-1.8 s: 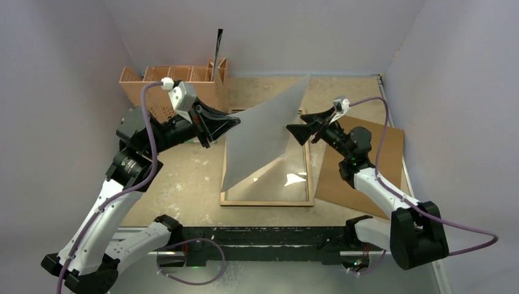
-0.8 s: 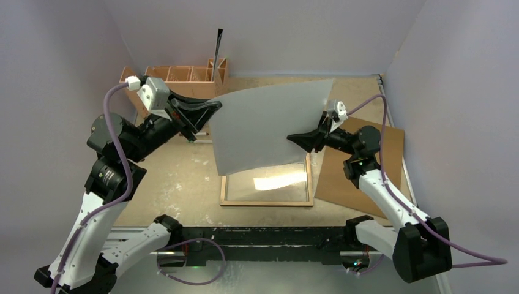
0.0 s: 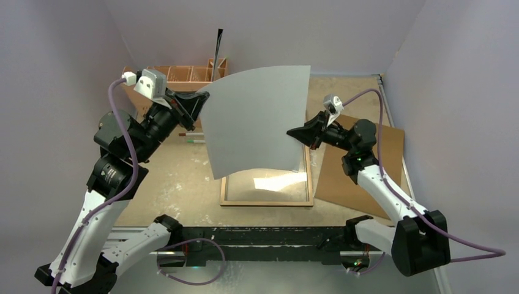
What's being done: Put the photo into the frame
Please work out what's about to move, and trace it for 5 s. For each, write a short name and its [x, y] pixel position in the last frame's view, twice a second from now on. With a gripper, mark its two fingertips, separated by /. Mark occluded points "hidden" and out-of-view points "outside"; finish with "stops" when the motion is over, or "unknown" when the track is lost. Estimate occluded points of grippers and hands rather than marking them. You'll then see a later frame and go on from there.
white photo sheet: [256, 120] [264, 136] [270, 144] [268, 149] [264, 155] stops
robot's left gripper: [206, 91]/[207, 91] [196, 99]/[217, 102] [190, 119]/[214, 116] [204, 144]/[224, 140] [210, 149]/[229, 145] [211, 150]/[230, 146] [212, 151]/[231, 147] [212, 151]/[231, 147] [214, 153]/[233, 149] [260, 143]/[277, 144] [306, 146]/[321, 146]
robot's right gripper: [288, 130]/[288, 130] [288, 134]/[288, 134] [295, 145]/[295, 145] [298, 148]/[298, 148] [292, 153]/[292, 153] [290, 153]/[290, 153] [287, 147]/[299, 149] [302, 148]/[316, 150] [308, 149]/[320, 152] [343, 141]/[358, 154] [375, 142]/[389, 158]

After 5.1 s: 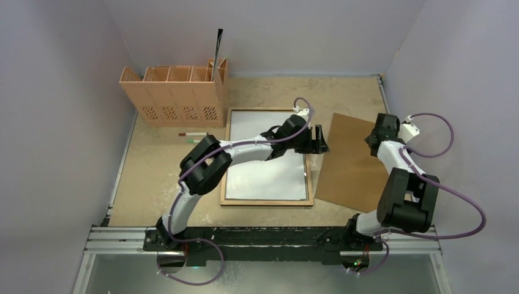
brown backing board: [362, 165] [362, 165] [362, 165] [362, 165] [362, 165] [362, 165] [362, 165] [362, 165] [359, 157] [355, 146] [353, 138]
robot's left gripper: [314, 149]/[329, 150] [321, 161]/[334, 162] [321, 160]/[332, 160] [320, 158]/[332, 159] [320, 156]/[333, 156] [312, 145]/[324, 144] stops
robot's right gripper: [377, 145]/[391, 162] [388, 155]/[403, 170] [400, 169]/[408, 173] [399, 174]/[409, 176] [387, 166]/[397, 165] [370, 142]/[380, 142] [338, 130]/[349, 132] [347, 129]/[365, 139] [339, 152]/[356, 164] [337, 141]/[353, 152] [324, 126]/[334, 134]

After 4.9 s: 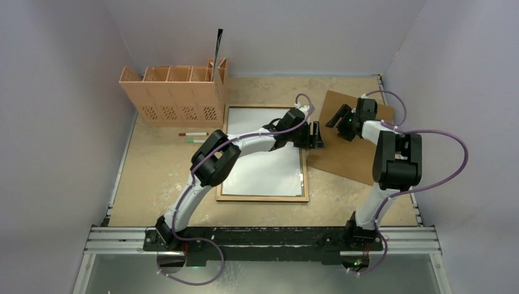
brown backing board: [353, 138] [353, 138] [353, 138] [353, 138] [353, 138] [353, 138] [354, 140] [354, 142] [354, 144] [347, 142] [331, 144]
robot's left gripper: [310, 145]/[322, 146] [308, 143]/[321, 144] [308, 141]/[323, 142] [308, 141]/[324, 142] [308, 141]/[324, 142] [312, 143]/[327, 143] [314, 143]/[327, 144] [315, 147]/[327, 149] [317, 149]/[328, 152] [311, 145]/[322, 148] [288, 154]/[301, 156]
robot's right gripper: [326, 126]/[337, 134] [350, 125]/[363, 135] [368, 143]/[383, 158] [371, 158]/[386, 174] [379, 164]/[391, 183] [375, 157]/[385, 174] [374, 159]/[385, 174] [377, 160]/[388, 176] [379, 163]/[389, 179] [371, 164]/[380, 179] [357, 164]/[366, 178]

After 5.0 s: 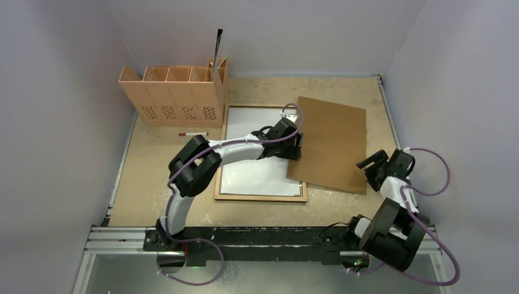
brown backing board: [330, 145] [330, 145] [332, 142] [334, 139] [336, 135] [337, 120] [342, 108] [342, 102] [346, 103] [350, 104] [331, 95]
robot's left gripper: [287, 154]/[300, 156] [287, 161]/[300, 162] [292, 163]/[301, 161] [304, 155]/[308, 153] [306, 154]/[307, 153] [307, 140]/[308, 140] [313, 136]/[315, 137] [313, 139]/[314, 139] [315, 144]/[316, 144] [317, 145]/[319, 146] [312, 141]/[330, 153]
robot's right gripper: [357, 164]/[366, 178] [358, 164]/[366, 178] [357, 164]/[366, 178] [358, 165]/[367, 179] [357, 166]/[365, 179] [371, 148]/[381, 161] [355, 104]/[370, 115] [327, 95]/[344, 103] [321, 91]/[339, 99] [337, 96]/[343, 99] [339, 91]/[339, 91]

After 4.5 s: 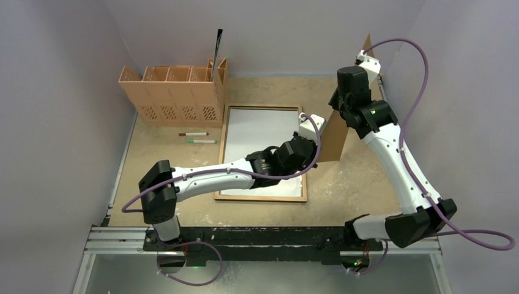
white photo sheet: [262, 151] [262, 151] [262, 151] [262, 151] [262, 151] [262, 151] [273, 152] stops
wooden picture frame: [262, 152] [262, 152] [262, 152] [262, 152] [262, 152] [262, 152] [272, 151] stops
brown backing board: [350, 104] [329, 95] [308, 85] [286, 84] [285, 115] [286, 122] [285, 134] [282, 135] [281, 141] [283, 148] [284, 154]
robot's left gripper: [318, 145]/[319, 146] [312, 141]/[331, 154] [285, 113]/[305, 122] [203, 125]/[225, 119] [202, 153]/[219, 146] [212, 160]/[225, 154] [229, 157]/[237, 153] [220, 142]/[234, 137] [225, 136]/[239, 131] [227, 133]/[241, 129] [232, 118]/[246, 115]
robot's right gripper: [338, 96]/[344, 98] [338, 91]/[338, 91] [338, 65]/[338, 65] [299, 84]/[299, 84] [301, 111]/[301, 111] [304, 115]/[304, 115] [302, 126]/[302, 126] [301, 126]/[301, 126] [301, 134]/[301, 134] [303, 145]/[303, 145] [302, 150]/[302, 150]

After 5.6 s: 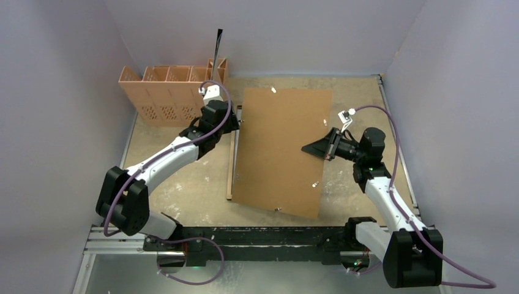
robot's left gripper: [223, 122]/[236, 119] [219, 116]/[235, 112] [230, 124]/[240, 123] [220, 129]/[230, 127] [212, 140]/[224, 136] [222, 150]/[231, 147] [230, 149]/[235, 148] [229, 149]/[235, 148] [226, 149]/[234, 147] [222, 147]/[235, 143] [221, 152]/[234, 149]
robot's right gripper: [302, 147]/[302, 147] [302, 147]/[302, 147] [303, 144]/[303, 144] [300, 141]/[300, 141] [296, 133]/[296, 133] [295, 137]/[295, 137] [293, 137]/[293, 137] [290, 136]/[291, 138] [288, 133]/[296, 139] [296, 132]/[309, 137] [306, 137]/[316, 140]

